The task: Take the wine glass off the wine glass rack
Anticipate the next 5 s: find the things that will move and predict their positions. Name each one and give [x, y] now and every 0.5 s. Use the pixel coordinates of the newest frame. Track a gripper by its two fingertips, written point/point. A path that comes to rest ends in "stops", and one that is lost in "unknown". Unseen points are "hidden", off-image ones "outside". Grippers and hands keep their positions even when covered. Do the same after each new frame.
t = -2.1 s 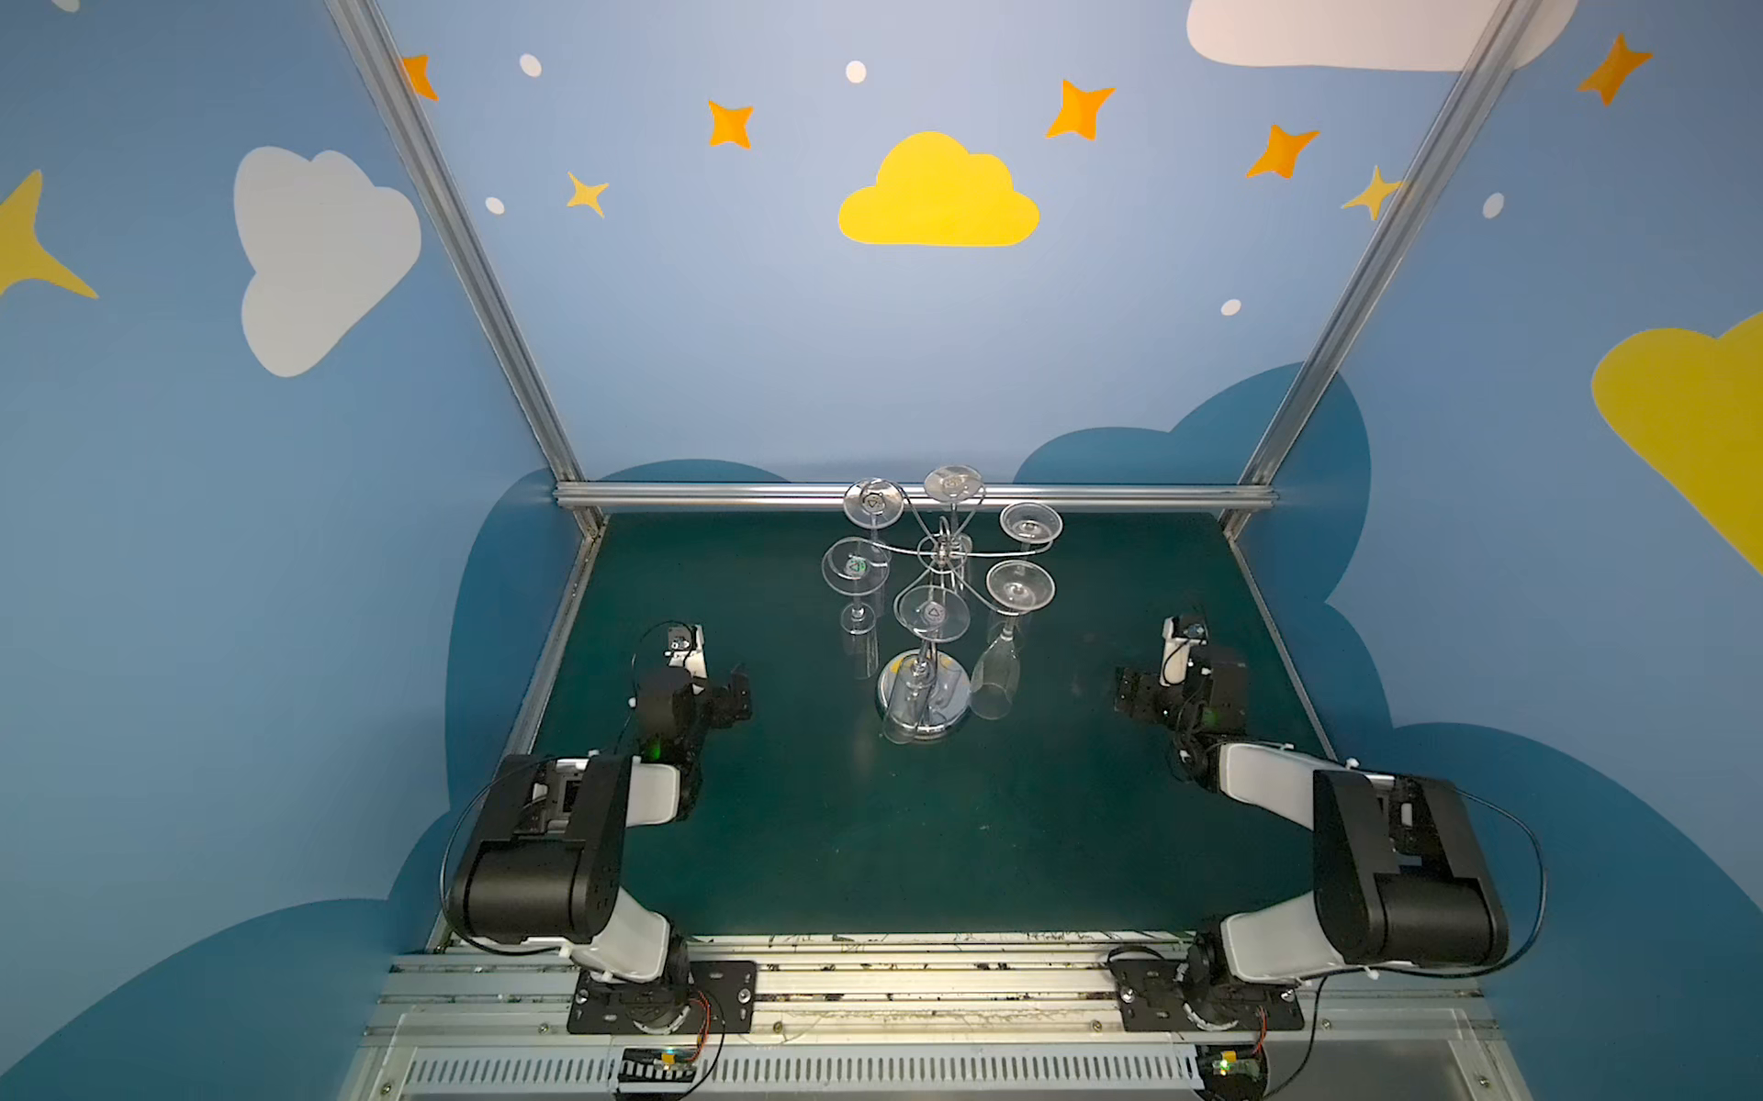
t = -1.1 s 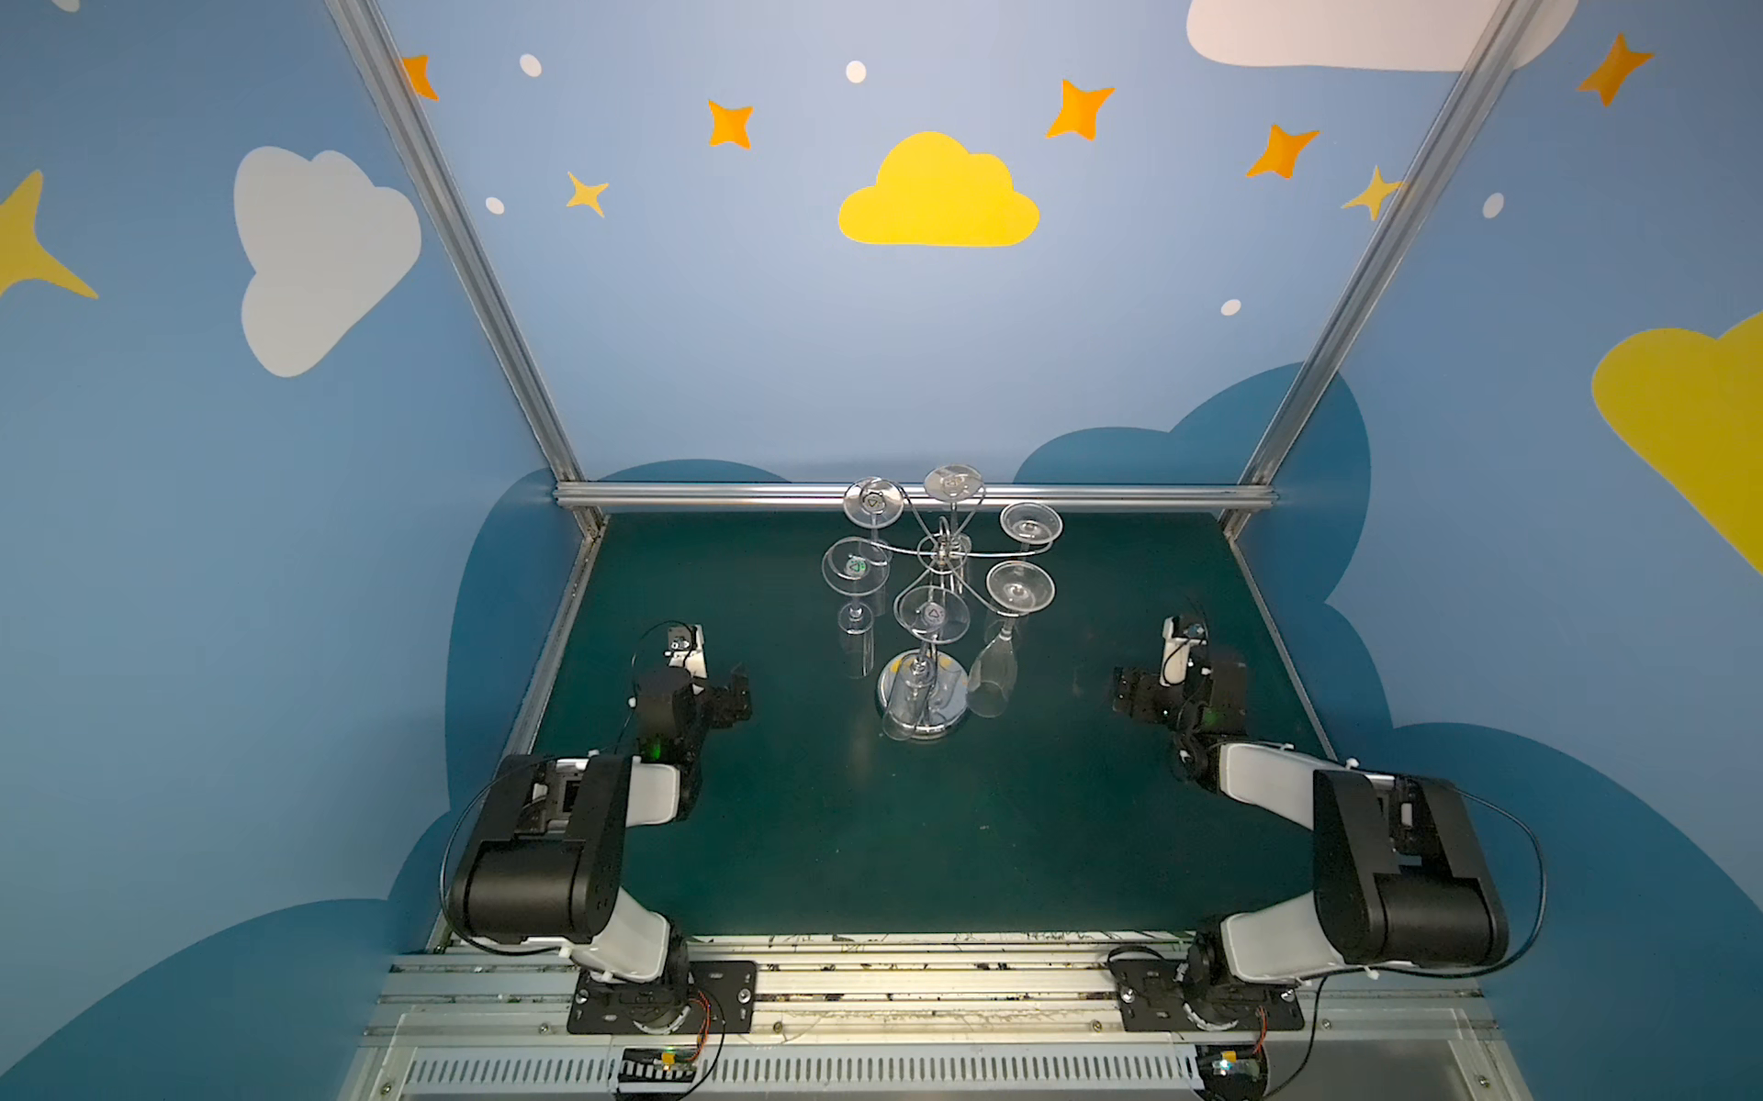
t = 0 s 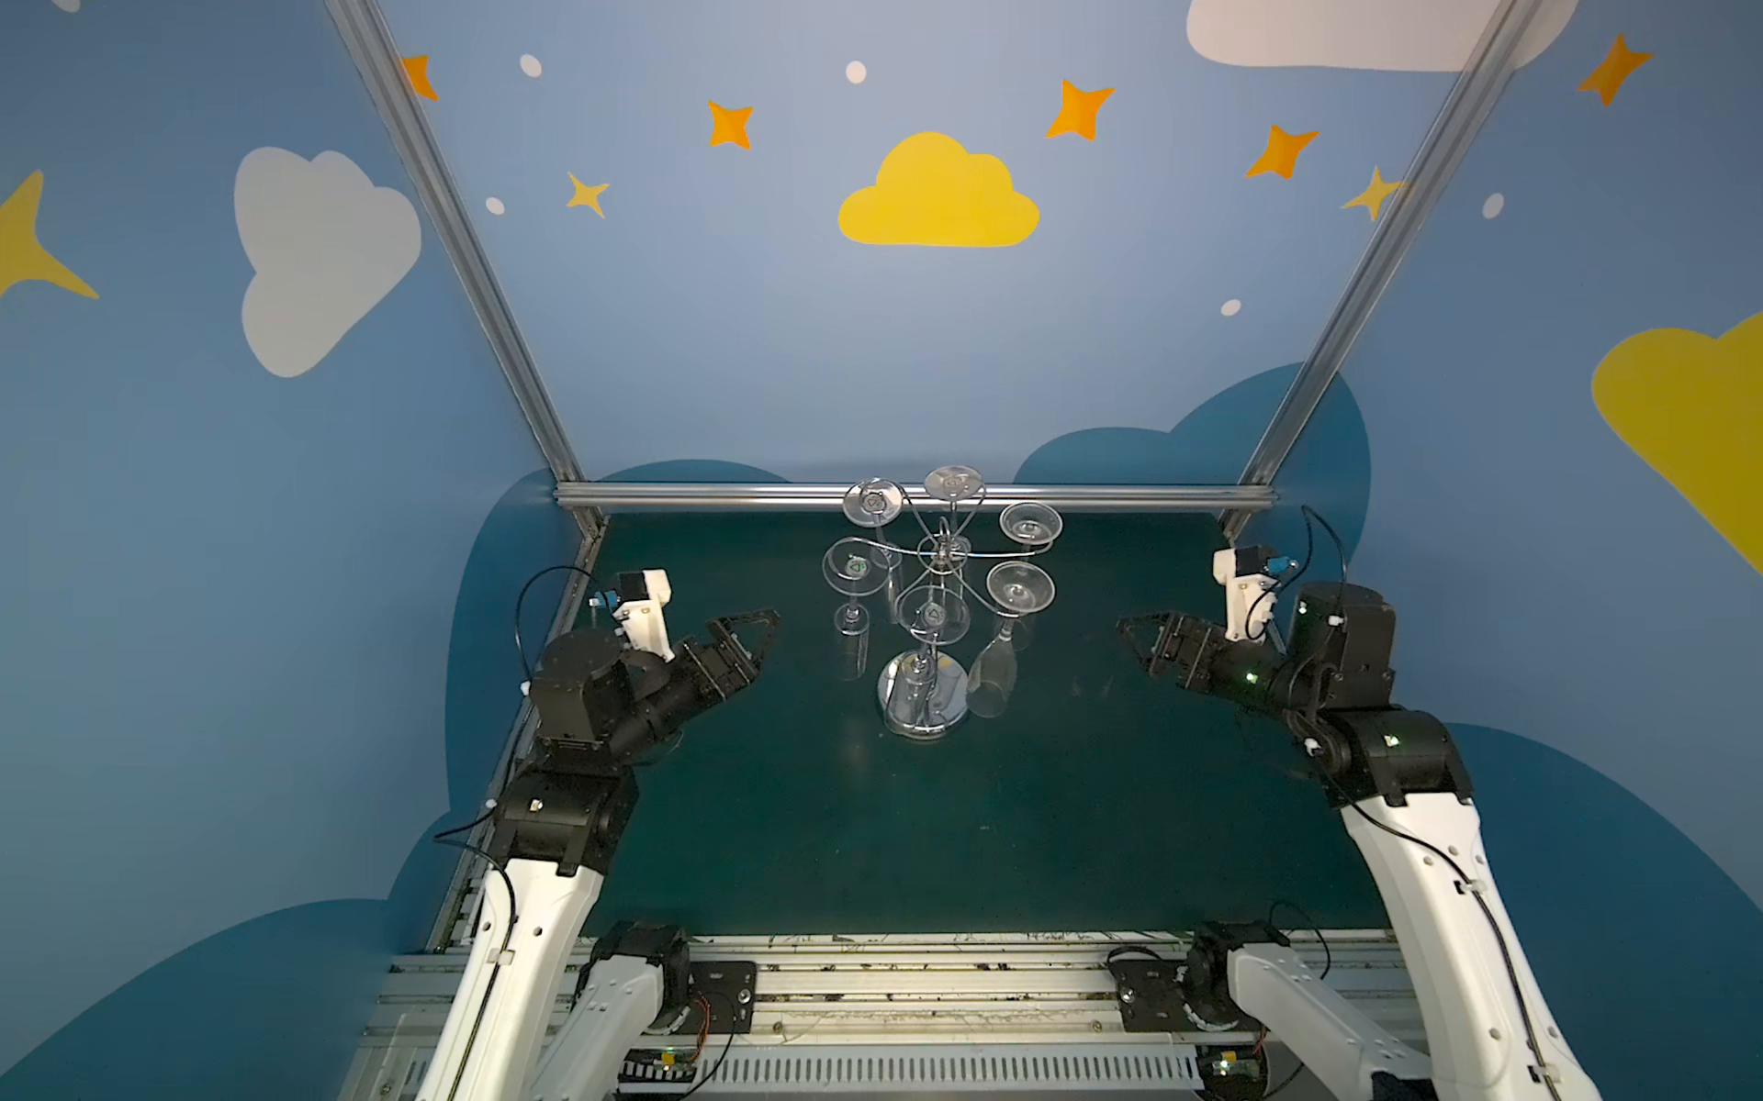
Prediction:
clear stemmed wine glass: [857, 611] [857, 611] [857, 611] [857, 607] [851, 606] [840, 605] [839, 579] [850, 568] [871, 575] [858, 604] [813, 586]
left gripper: [780, 617]/[766, 614] [816, 607]/[807, 600] [843, 590]/[837, 582] [846, 582]/[843, 576] [843, 582]/[840, 576] [842, 575]/[839, 569] [836, 551]/[833, 546] [849, 538]/[846, 533] [869, 546]/[867, 541] [854, 592]/[851, 586] [820, 623]/[817, 618]
right gripper: [1118, 625]/[1127, 619] [1098, 645]/[1106, 639] [1085, 658]/[1094, 650] [1091, 667]/[1100, 661] [1098, 673]/[1106, 668] [1102, 677]/[1110, 672] [1102, 677]/[1111, 672] [1105, 678]/[1113, 672] [1106, 681]/[1114, 675] [1106, 684]/[1114, 678] [1099, 656]/[1107, 649]

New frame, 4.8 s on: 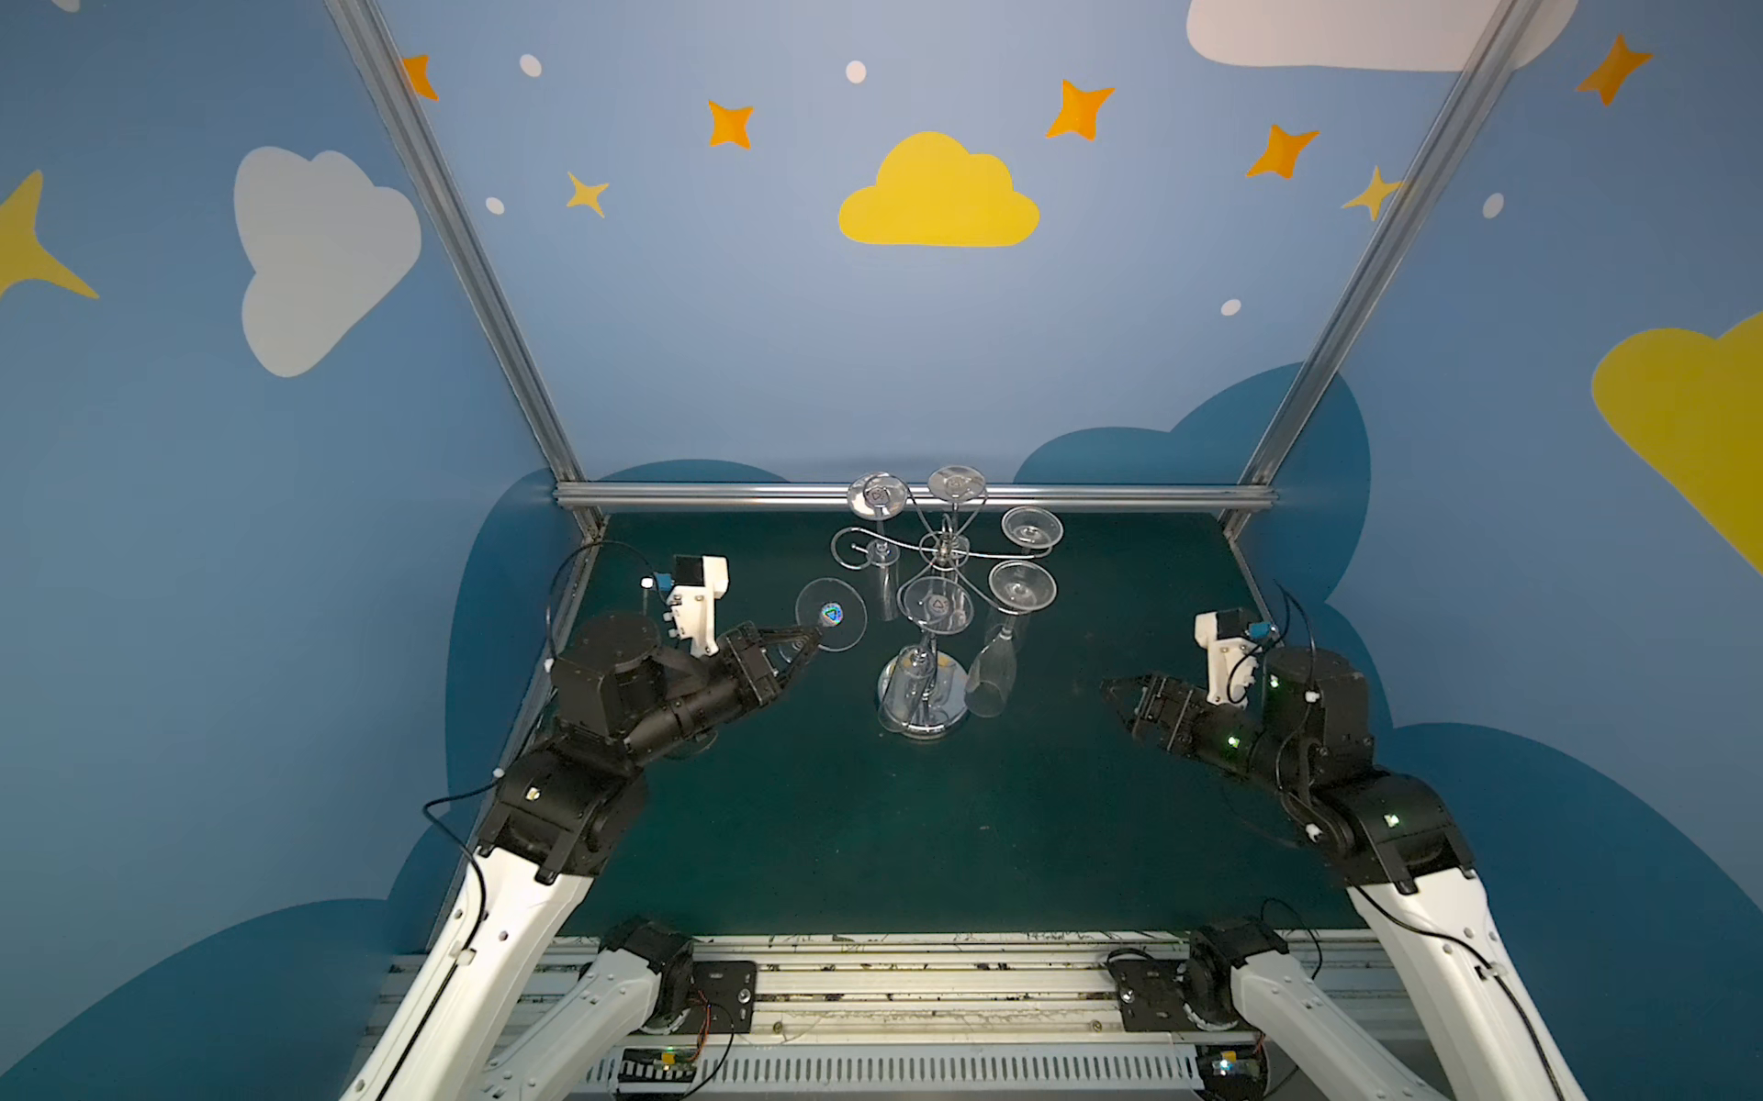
clear stemmed wine glass: [832, 619] [785, 537] [865, 499] [953, 503] [987, 515] [999, 520] [1023, 522] [988, 592] [959, 630] [944, 658] [890, 682]
left gripper: [821, 633]/[818, 628] [819, 608]/[816, 604] [898, 619]/[893, 616] [959, 644]/[955, 640] [973, 661]/[970, 655] [981, 664]/[970, 650] [988, 667]/[904, 572] [1007, 641]/[954, 563] [1009, 618]/[964, 581] [999, 620]/[964, 593] [943, 641]/[912, 616]
right gripper: [1105, 685]/[1113, 680] [1091, 613]/[1099, 603] [1041, 603]/[1056, 589] [998, 620]/[1015, 602] [978, 624]/[991, 606] [979, 619]/[987, 608] [996, 621]/[1001, 613] [972, 693]/[977, 685] [947, 723]/[953, 715] [938, 733]/[943, 723] [946, 735]/[989, 658]

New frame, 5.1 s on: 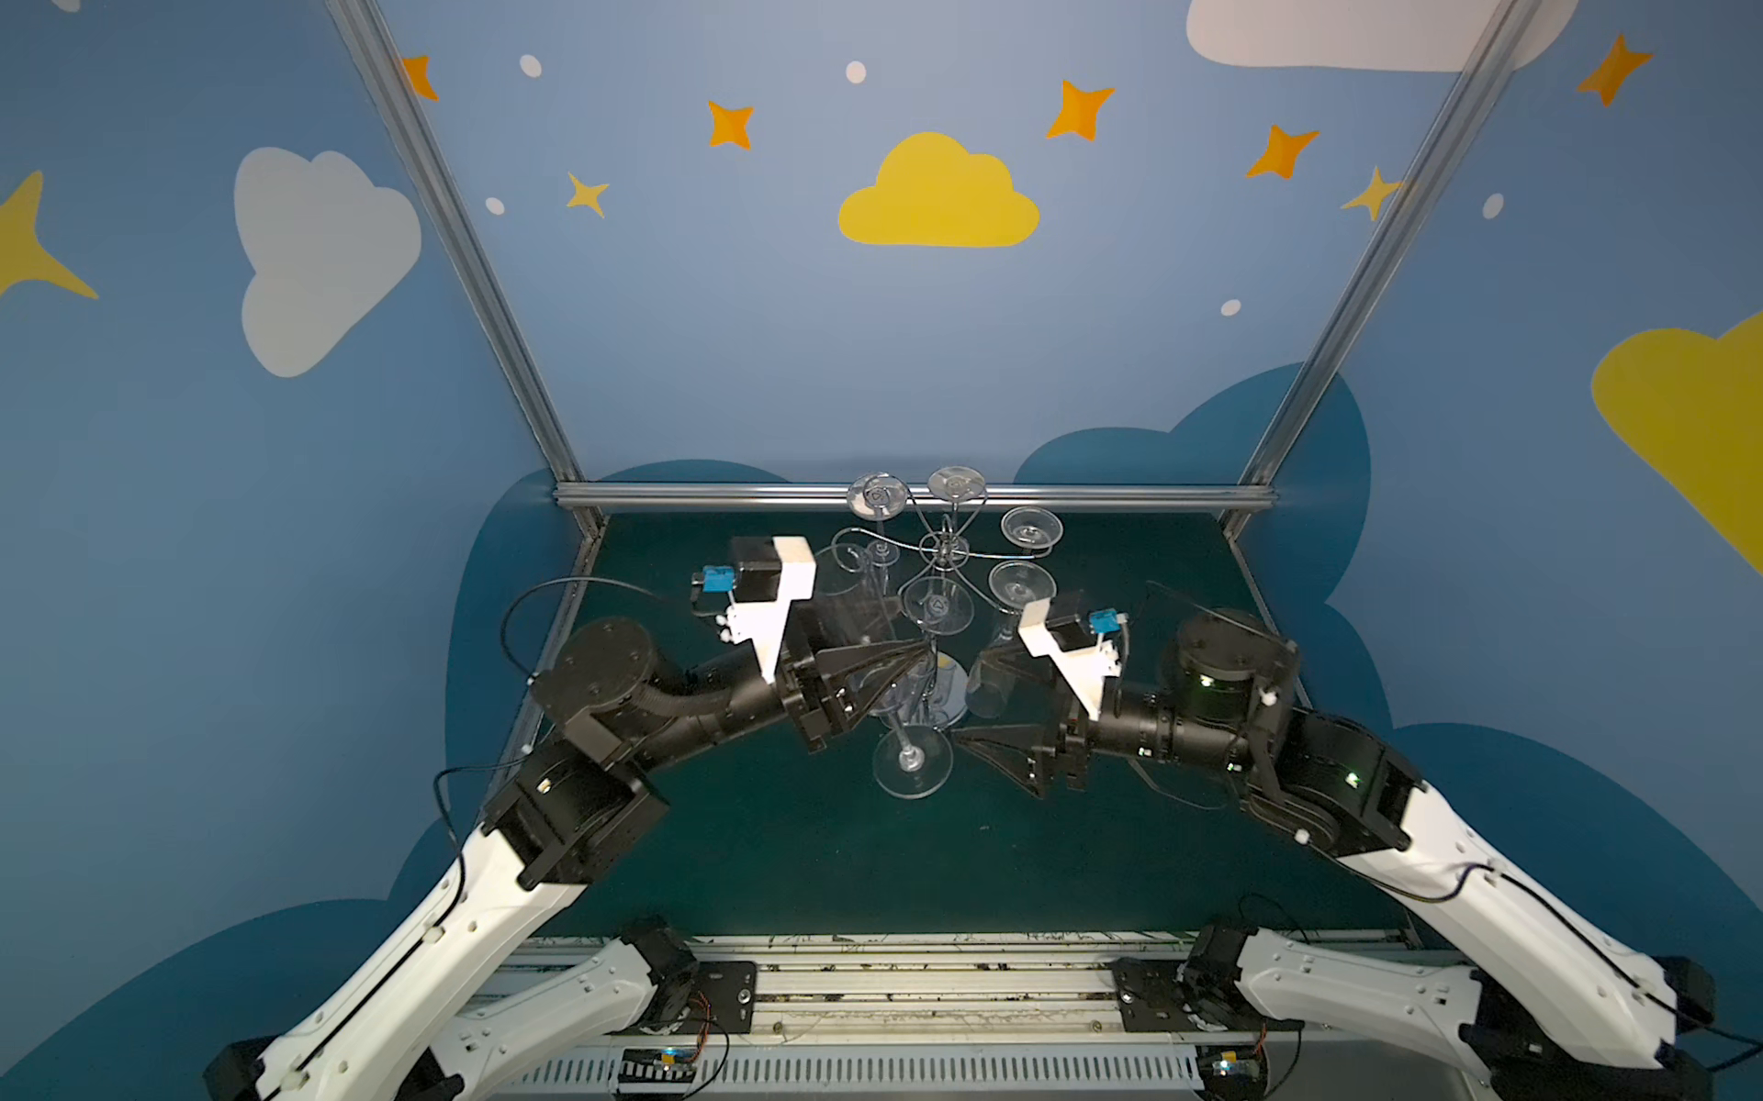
clear stemmed wine glass: [881, 685] [777, 663] [758, 584] [751, 555] stops
left gripper: [934, 644]/[904, 619] [818, 633]/[766, 622] [791, 542]/[738, 542] [778, 527]/[732, 527] [769, 531]/[724, 531] [768, 529]/[710, 530] [759, 523]/[692, 526] [749, 516]/[674, 521] [745, 567]/[701, 572] [744, 632]/[729, 633] [746, 667]/[738, 664]
right gripper: [948, 735]/[997, 647] [1077, 694]/[1135, 625] [1110, 694]/[1185, 647] [1123, 648]/[1206, 625] [1117, 620]/[1203, 606] [1105, 614]/[1191, 599] [1107, 608]/[1193, 596] [1110, 602]/[1195, 593] [1075, 602]/[1115, 592] [1013, 626]/[1022, 615] [973, 640]/[980, 628]

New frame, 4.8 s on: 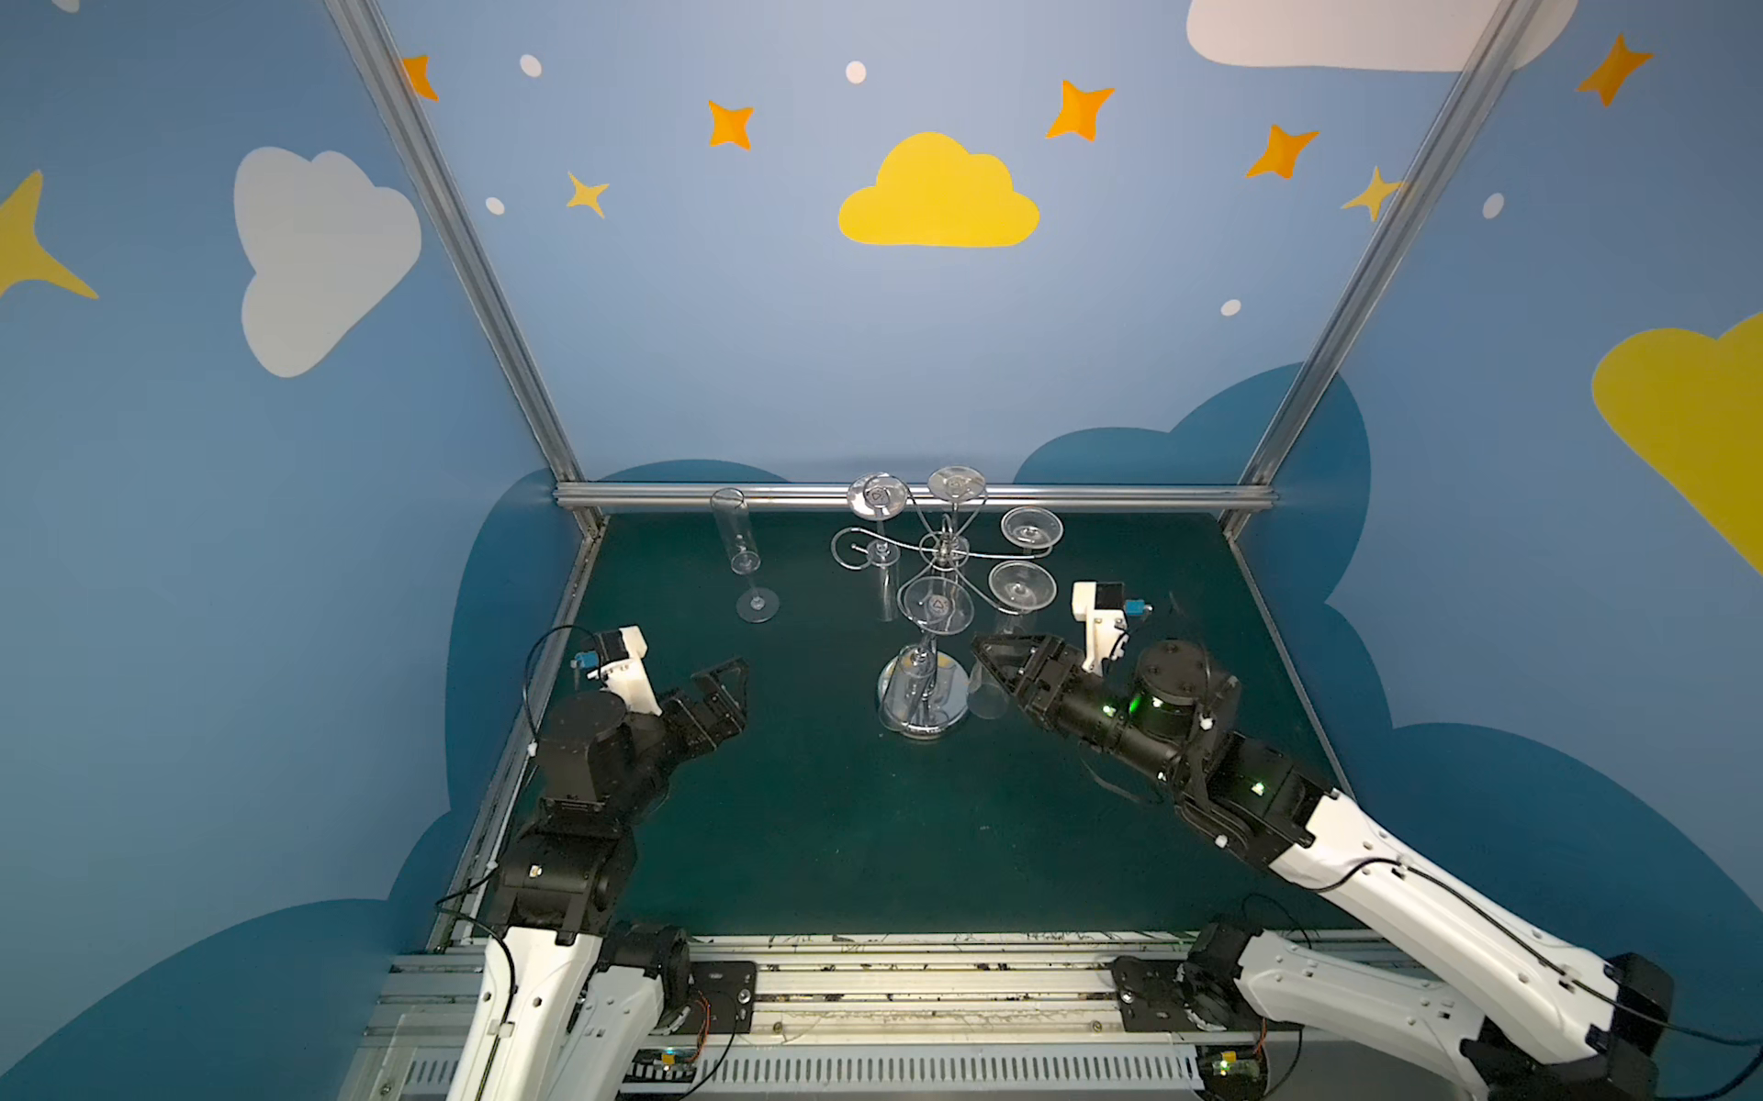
clear stemmed wine glass: [926, 650] [926, 650] [925, 650] [924, 651] [928, 655] [925, 655] [922, 652] [907, 630] [905, 618] [927, 618] [947, 641]
right gripper: [978, 647]/[986, 636] [965, 629]/[971, 616] [954, 616]/[959, 604] [950, 614]/[953, 608] [950, 614]/[953, 608] [947, 614]/[950, 608] [942, 610]/[945, 605] [924, 592]/[927, 587] [922, 576]/[925, 571] [948, 574]/[950, 569] [974, 600]/[977, 595]

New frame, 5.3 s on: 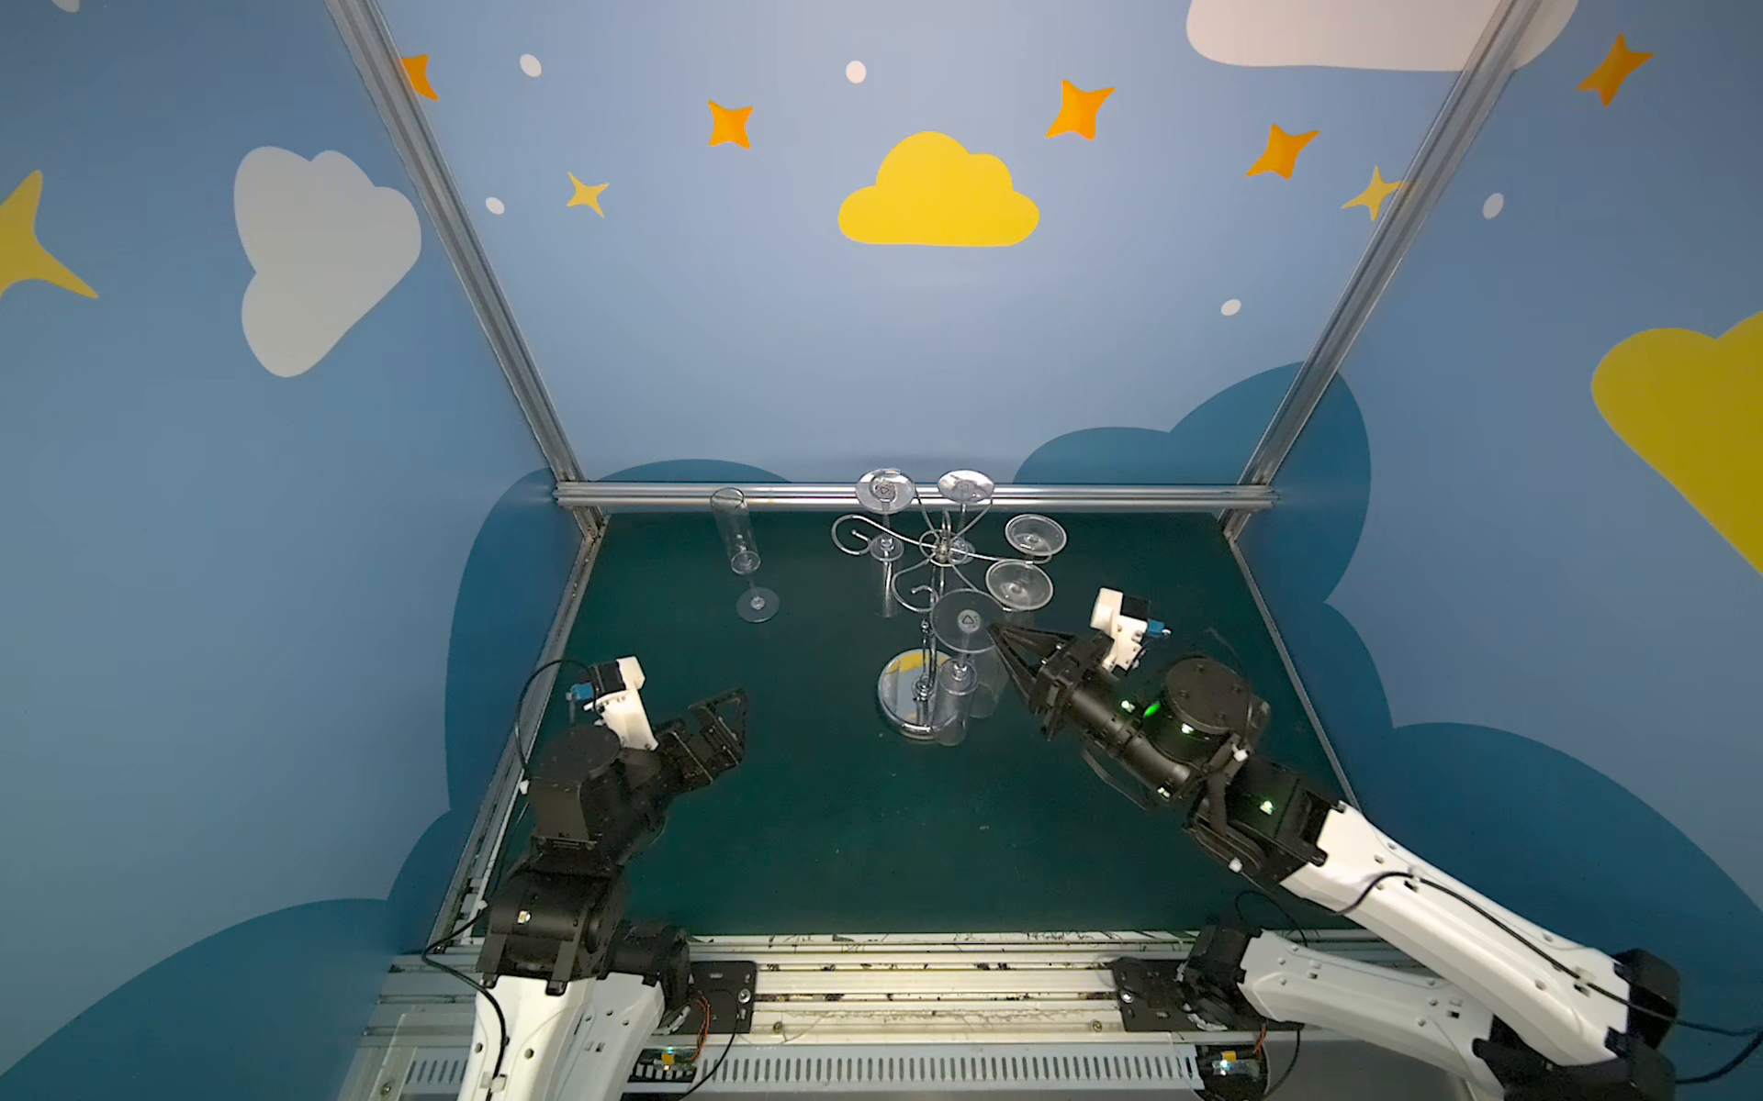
clear stemmed wine glass: [956, 669] [1039, 720] [1149, 635] [1039, 552] [966, 573] [955, 584] [960, 588] [950, 591] [951, 606] [993, 630] [999, 634]
left gripper: [744, 694]/[736, 691] [738, 678]/[729, 676] [752, 635]/[740, 631] [845, 635]/[805, 606] [954, 696]/[938, 656] [972, 687]/[964, 667] [982, 681]/[976, 669] [971, 679]/[965, 668] [959, 681]/[952, 670] [975, 687]/[966, 676] [972, 690]/[951, 668]
right gripper: [986, 628]/[989, 622] [1037, 698]/[1040, 692] [1111, 657]/[1114, 651] [1006, 683]/[1008, 677] [966, 725]/[969, 719] [960, 736]/[963, 728] [955, 754]/[964, 713] [991, 747]/[1033, 650] [1011, 681]/[1081, 600] [945, 615]/[1002, 610] [947, 610]/[988, 607]

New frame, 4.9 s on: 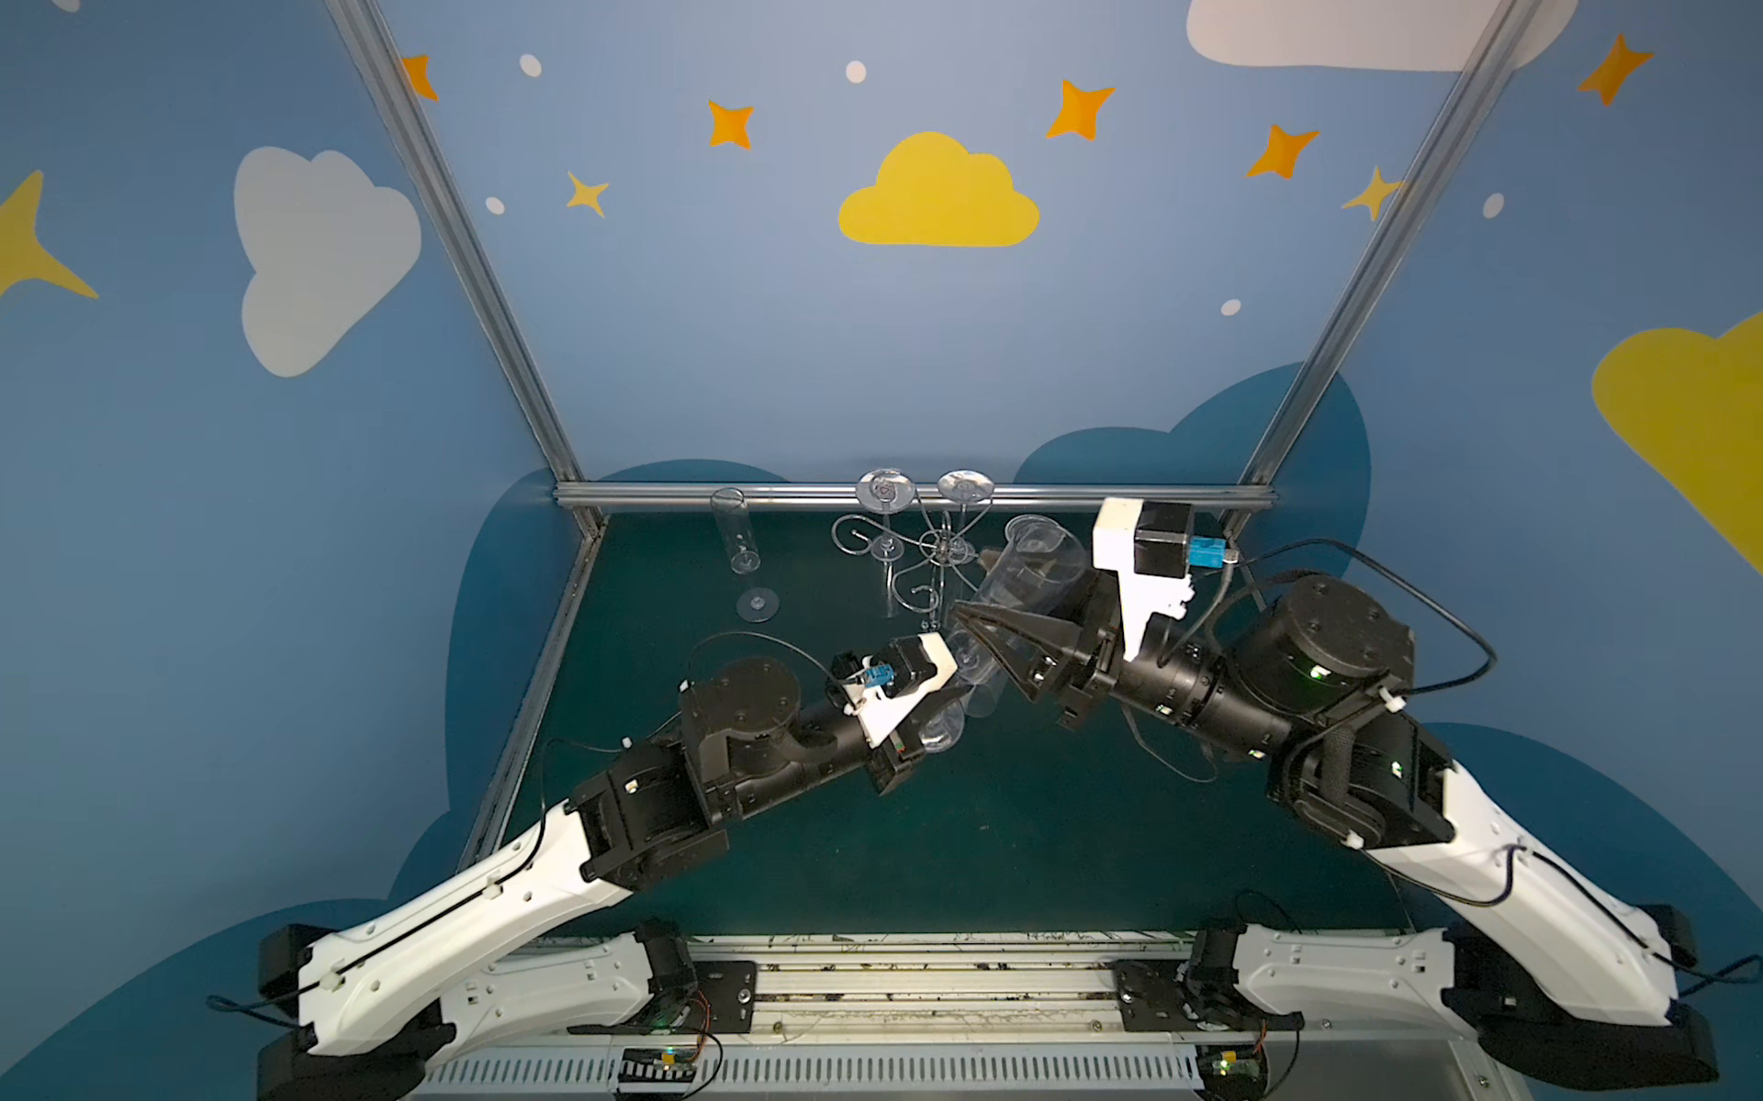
clear stemmed wine glass: [1000, 630] [997, 647] [1072, 688] [1128, 703] [1118, 663] [1099, 573] [1080, 556] stops
left gripper: [975, 683]/[964, 672] [959, 718]/[898, 652] [892, 709]/[838, 644] [888, 703]/[828, 644] [876, 674]/[813, 619] [881, 622]/[813, 584] [862, 575]/[785, 542] [862, 570]/[782, 537] [854, 573]/[774, 537] [849, 575]/[768, 539] [824, 538]/[771, 537]
right gripper: [948, 608]/[989, 606] [945, 617]/[986, 614] [1034, 650]/[1080, 641] [1096, 655]/[1150, 651] [1110, 608]/[1154, 608] [1088, 531]/[1127, 537] [1072, 526]/[1107, 531] [1063, 534]/[1102, 537] [1058, 534]/[1107, 537] [1063, 534]/[1124, 528] [1115, 548]/[1186, 541]

